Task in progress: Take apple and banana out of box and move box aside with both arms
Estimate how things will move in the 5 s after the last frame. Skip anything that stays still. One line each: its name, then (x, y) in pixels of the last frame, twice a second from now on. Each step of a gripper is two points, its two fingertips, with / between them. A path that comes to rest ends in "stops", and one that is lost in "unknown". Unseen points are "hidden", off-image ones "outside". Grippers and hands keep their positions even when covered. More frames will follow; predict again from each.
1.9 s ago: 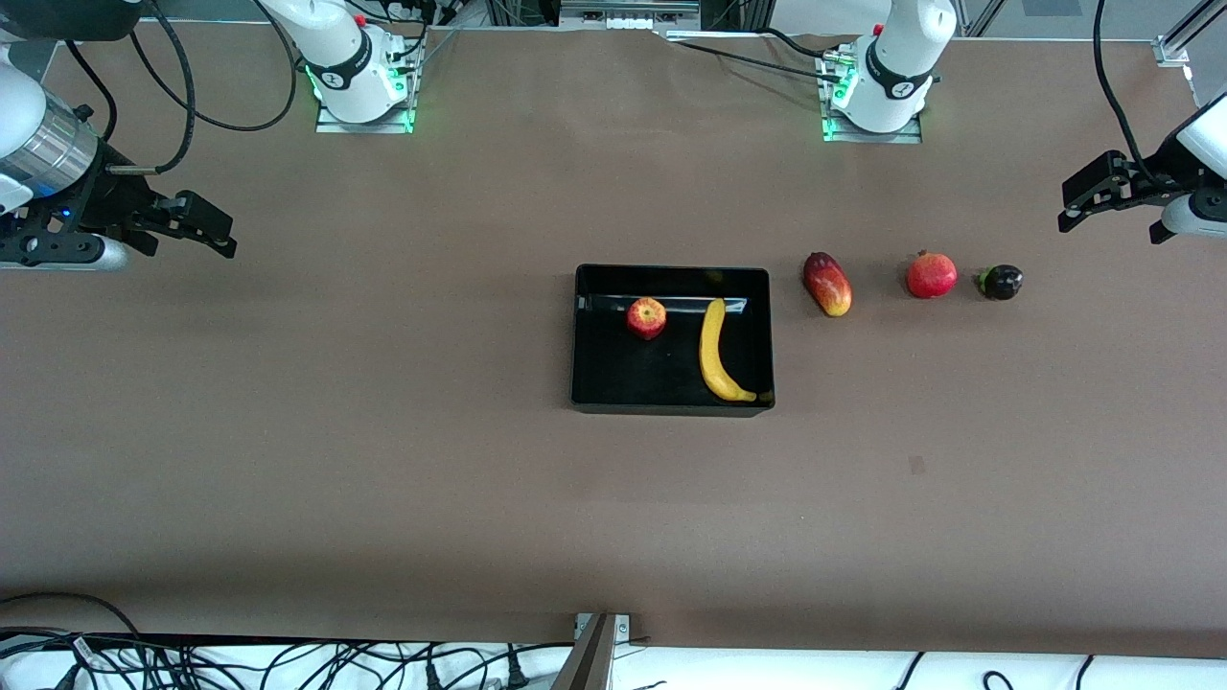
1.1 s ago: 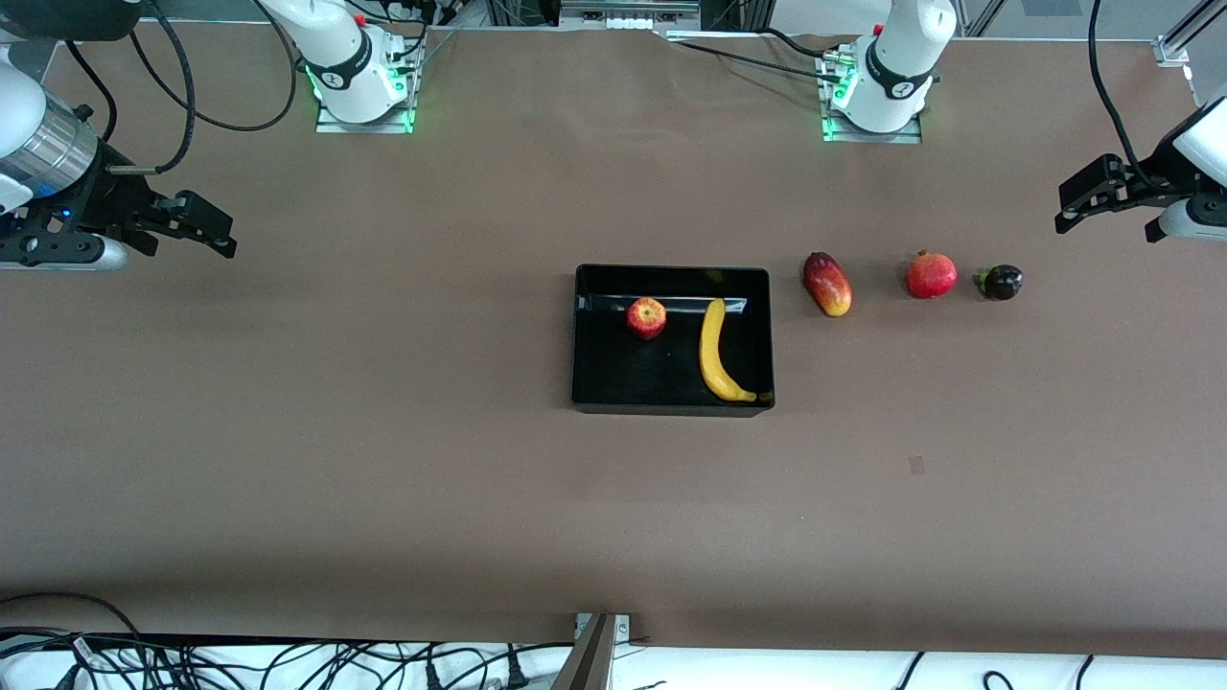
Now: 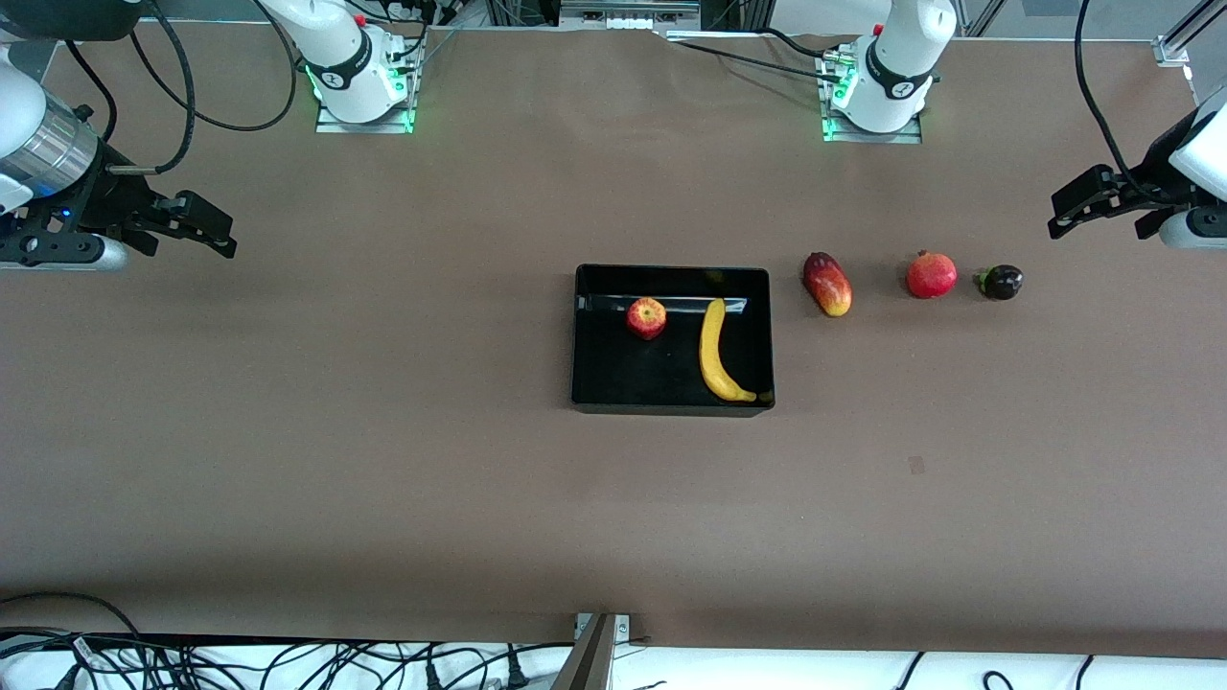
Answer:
red apple: (646, 316) (646, 316) (646, 316) (646, 316) hidden hidden hidden hidden (790, 332) (905, 386) (907, 411)
robot's left gripper: (1053, 233)/(1133, 233) (938, 276)/(1005, 256) (763, 338)/(812, 310) (663, 316)/(712, 300) (629, 323)/(676, 307) (619, 331)/(662, 314) (624, 332)/(658, 317) (648, 321)/(685, 306) (777, 338)/(820, 329) (889, 398)/(930, 394) (888, 429)/(928, 427)

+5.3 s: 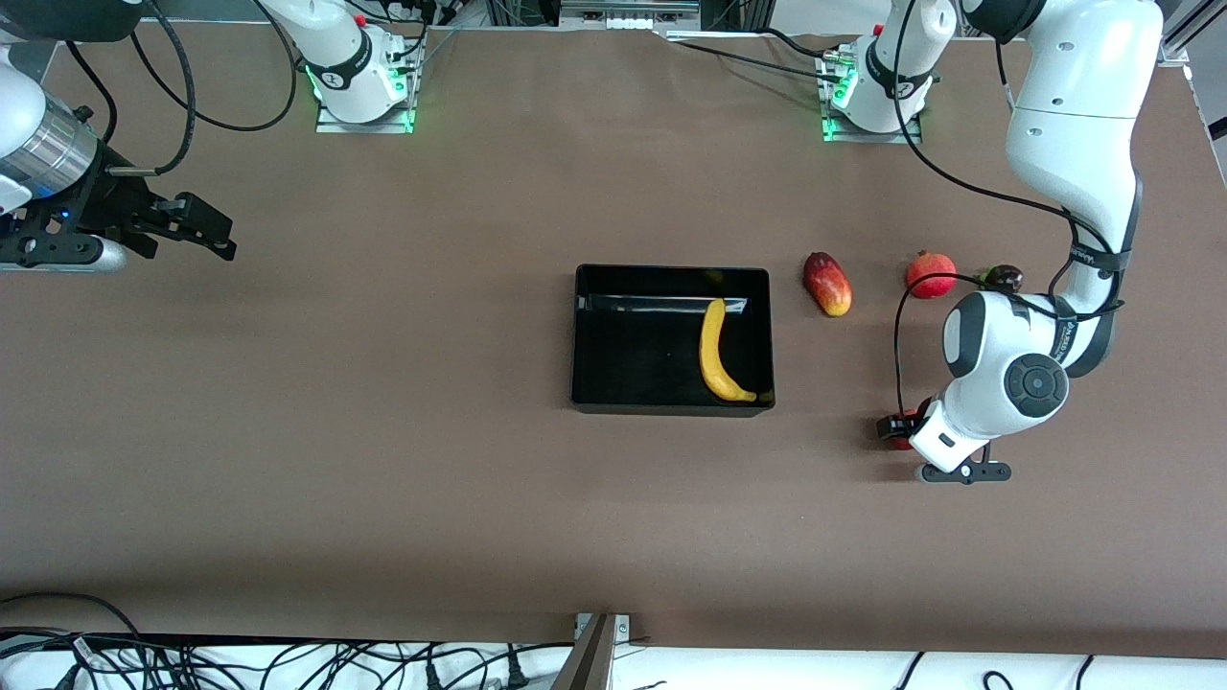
yellow banana: (719, 357) (719, 357) (719, 357) (719, 357) (719, 357) (718, 354) (711, 333) (786, 314) (920, 342) (1009, 416) (999, 434)
robot's left gripper: (887, 435)/(929, 433) (885, 410)/(939, 407) (765, 375)/(817, 356) (699, 377)/(744, 351) (676, 371)/(717, 345) (677, 372)/(712, 350) (690, 351)/(701, 345) (758, 315)/(761, 314) (916, 346)/(920, 346) (987, 421)/(991, 422) (971, 431)/(972, 431)
robot's right gripper: (157, 252)/(228, 254) (153, 258)/(225, 260) (153, 258)/(226, 260) (154, 259)/(226, 260) (154, 259)/(226, 260) (168, 270)/(238, 272) (234, 302)/(299, 298) (317, 320)/(375, 314) (466, 322)/(521, 319) (553, 323)/(602, 321) (568, 328)/(577, 328)

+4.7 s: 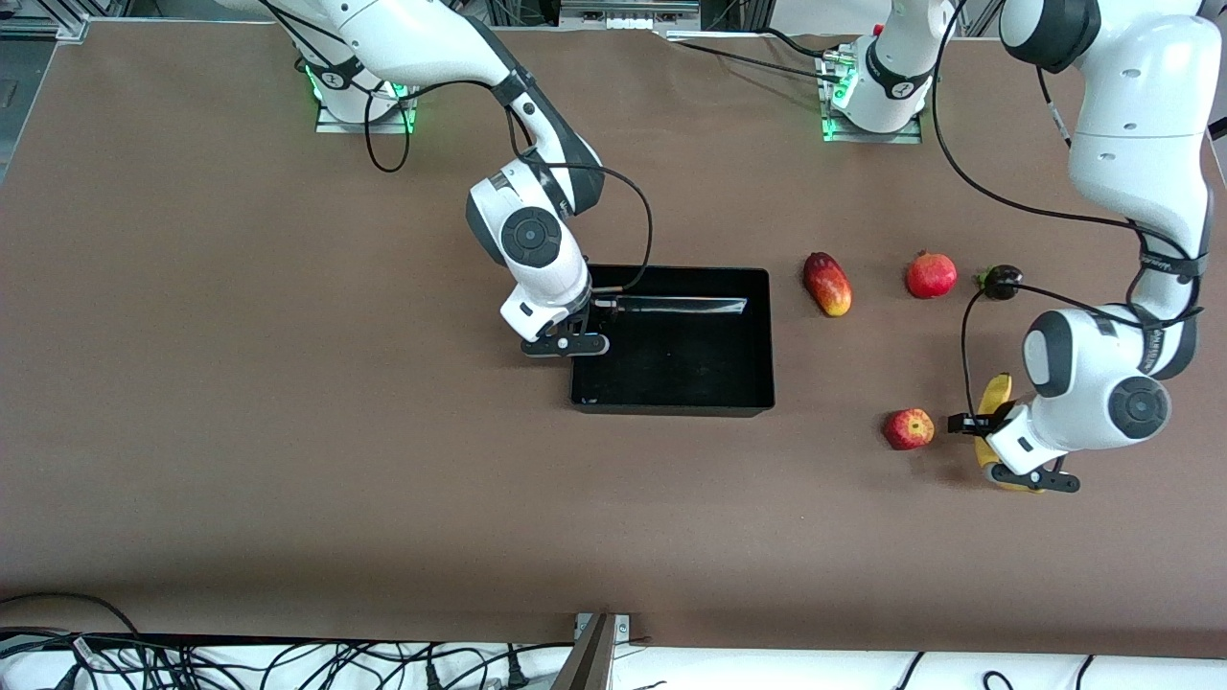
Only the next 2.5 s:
black box: (673, 339) (642, 344) (486, 360) (362, 360) stops
robot's left gripper: (972, 432)/(976, 432) (972, 432)/(978, 433) (979, 414)/(1022, 421) (994, 363)/(1054, 373) (1013, 326)/(1087, 326) (1026, 264)/(1106, 264)
robot's right gripper: (565, 323)/(598, 322) (554, 332)/(556, 332) (379, 357)/(381, 357) (266, 355)/(268, 355) (270, 347)/(278, 347) (223, 329)/(273, 323)

